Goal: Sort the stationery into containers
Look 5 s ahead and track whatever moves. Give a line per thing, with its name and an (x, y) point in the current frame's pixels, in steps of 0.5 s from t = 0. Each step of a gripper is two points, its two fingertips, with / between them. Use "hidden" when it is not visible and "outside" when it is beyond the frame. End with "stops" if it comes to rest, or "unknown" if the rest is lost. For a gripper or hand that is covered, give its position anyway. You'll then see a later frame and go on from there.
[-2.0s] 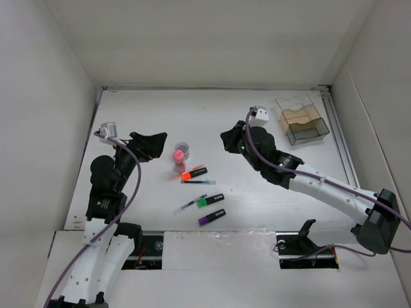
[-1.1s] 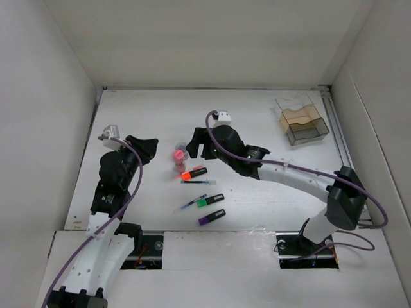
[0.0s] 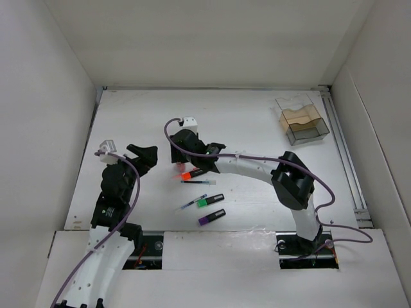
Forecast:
pink-capped tube: (180, 159) (181, 155) (270, 75) (305, 70) (311, 82) (307, 92) (306, 93) (298, 96) (293, 98) stops
robot's left gripper: (140, 156)/(155, 146) (142, 155)/(157, 147) (163, 158)/(179, 155) (168, 154)/(183, 154) (171, 154)/(186, 156) (172, 153)/(186, 155) (171, 153)/(186, 155) (171, 153)/(186, 155) (166, 152)/(182, 153) (156, 147)/(169, 145) (133, 144)/(147, 139)
robot's right gripper: (173, 153)/(185, 151) (177, 145)/(187, 143) (278, 61)/(285, 69) (312, 59)/(318, 68) (316, 70)/(322, 78) (312, 83)/(317, 91) (311, 84)/(317, 91) (309, 82)/(316, 91) (297, 71)/(297, 72) (226, 106)/(234, 108) (172, 148)/(191, 145)

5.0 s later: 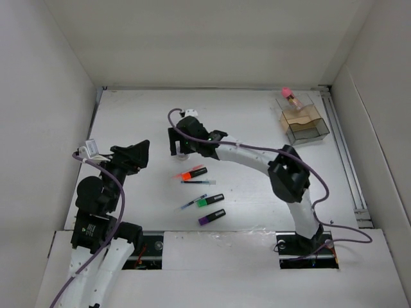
small clear jar of clips: (182, 151) (185, 149) (221, 114) (254, 104) (282, 96) (287, 101) (289, 103) stops
robot's left gripper: (133, 144)/(147, 139) (127, 149)/(141, 144) (147, 152)/(161, 147) (155, 149)/(168, 146) (157, 150)/(170, 146) (157, 149)/(170, 146) (157, 150)/(170, 146) (157, 150)/(169, 146) (153, 154)/(166, 150) (148, 155)/(162, 151) (147, 156)/(161, 152)
robot's right gripper: (172, 148)/(191, 145) (176, 148)/(191, 146) (210, 115)/(223, 117) (284, 75)/(292, 84) (281, 89)/(289, 98) (289, 93)/(297, 101) (289, 94)/(300, 104) (286, 89)/(288, 90) (219, 146)/(219, 146) (220, 189)/(226, 189) (202, 225)/(220, 216)

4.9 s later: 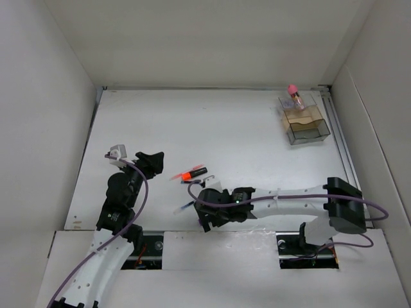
purple highlighter: (212, 217) hidden hidden hidden (213, 201) (214, 201) (214, 202) (210, 208) (204, 218) (205, 218) (206, 205)
robot's right gripper: (204, 225)/(222, 216) (202, 227)/(221, 217) (201, 211)/(217, 206) (199, 197)/(217, 196) (214, 196)/(233, 201) (215, 193)/(228, 197) (219, 196)/(230, 200) (215, 210)/(222, 211) (201, 211)/(220, 210) (203, 213)/(208, 212) (203, 198)/(209, 198)

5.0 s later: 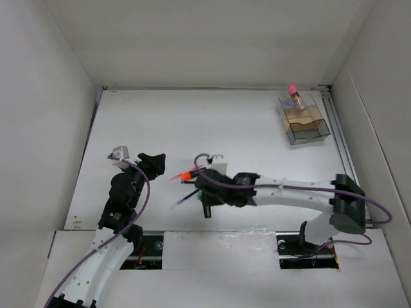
purple highlighter: (206, 204) (272, 127) (300, 113) (305, 115) (301, 117) stops
robot's left gripper: (149, 158)/(163, 154) (154, 158)/(168, 155) (155, 158)/(169, 155) stops
robot's right gripper: (203, 198)/(209, 197) (273, 108)/(276, 112) (306, 110)/(308, 115) (310, 108)/(311, 113) (308, 105)/(310, 116) (264, 110)/(264, 110) (215, 169)/(222, 170) (220, 179)/(220, 179) (220, 196)/(220, 196) (213, 200)/(225, 200) (202, 198)/(215, 196)

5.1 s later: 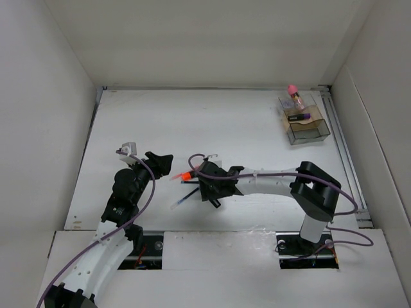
green highlighter: (210, 196) (213, 205) (225, 157) (304, 104) (305, 112) (303, 120) hidden (301, 125) stops
robot's right gripper: (204, 197)/(214, 195) (211, 205)/(216, 203) (221, 151)/(226, 152) (305, 102)/(307, 107) (304, 108)/(304, 113) (303, 104)/(303, 115) (266, 106)/(266, 106) (206, 163)/(214, 163) (197, 169)/(210, 165) (197, 176)/(211, 170) (193, 175)/(207, 168)

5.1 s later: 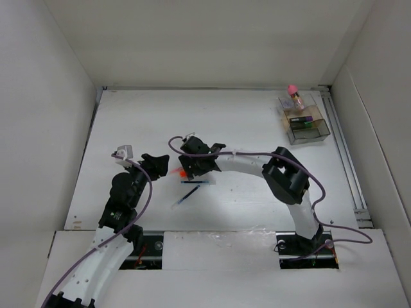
thin orange pen: (184, 167) (182, 164) (183, 165) (184, 166) (186, 163) (192, 155) (232, 143) (278, 132) (316, 123) (312, 130) (308, 132)
robot's left gripper: (153, 158)/(167, 155) (149, 158)/(163, 154) (143, 159)/(157, 154) (141, 159)/(155, 154) (140, 159)/(154, 154) (140, 160)/(154, 154) (143, 159)/(157, 154) (148, 159)/(162, 155) stops
robot's right gripper: (190, 176)/(205, 168) (189, 174)/(202, 167) (173, 162)/(187, 154) (175, 169)/(188, 159) (178, 168)/(187, 161) (192, 155)/(193, 155) (212, 139)/(213, 139) (297, 115)/(298, 116) (316, 124)/(316, 125) (313, 129)/(312, 129) (311, 126)/(309, 133)

